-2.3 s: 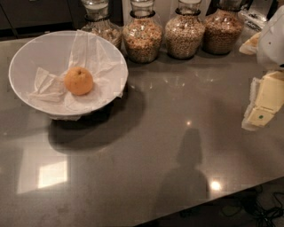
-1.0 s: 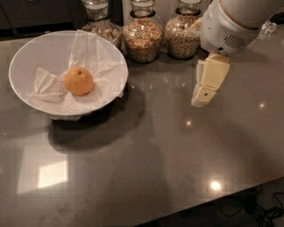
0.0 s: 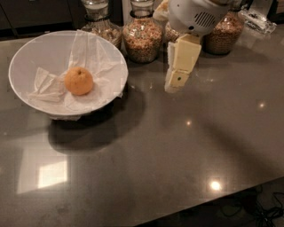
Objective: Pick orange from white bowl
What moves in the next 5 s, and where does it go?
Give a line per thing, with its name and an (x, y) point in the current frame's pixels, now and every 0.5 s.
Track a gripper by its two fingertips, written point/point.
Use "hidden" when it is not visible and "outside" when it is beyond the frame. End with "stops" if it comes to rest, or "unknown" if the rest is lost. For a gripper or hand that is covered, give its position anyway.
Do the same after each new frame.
robot gripper with cream fingers: (170, 90)/(155, 16) (139, 95)/(125, 20) (122, 98)/(107, 26) (112, 97)/(96, 29) (104, 91)/(88, 27) (99, 87)/(82, 27) (97, 87)/(80, 32) (94, 88)/(78, 37) (91, 90)/(75, 43) (91, 93)/(74, 49) (90, 95)/(73, 53)

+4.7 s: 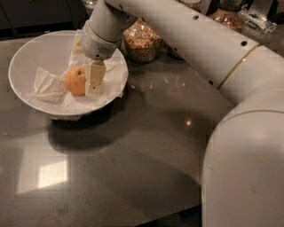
orange: (79, 81) (79, 81) (79, 81) (79, 81) (79, 81) (80, 82) (81, 82) (73, 82) stops
robot gripper with cream fingers: (91, 94)/(74, 51) (90, 95)/(73, 55) (87, 97)/(71, 59) (83, 98)/(69, 64) (78, 98)/(67, 69) (78, 95)/(68, 72) (79, 94)/(69, 72) (81, 74)/(73, 62) (82, 59)/(77, 55) (83, 57)/(78, 53) (81, 71)/(74, 61)

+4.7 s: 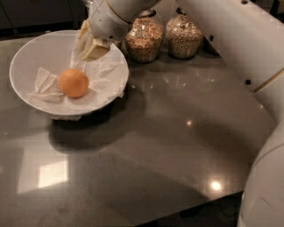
orange: (74, 83) (73, 83) (73, 83) (73, 83) (72, 83) (72, 83) (71, 83) (72, 84) (77, 78) (89, 66) (94, 62)
robot gripper with cream fingers: (83, 59)/(79, 56) (79, 77)/(72, 64) (78, 86)/(68, 65) (79, 91)/(67, 64) (78, 95)/(64, 65) (75, 99)/(61, 68) (72, 99)/(59, 71) (70, 98)/(59, 73) (76, 93)/(62, 67) (88, 84)/(71, 55) (94, 81)/(75, 50)

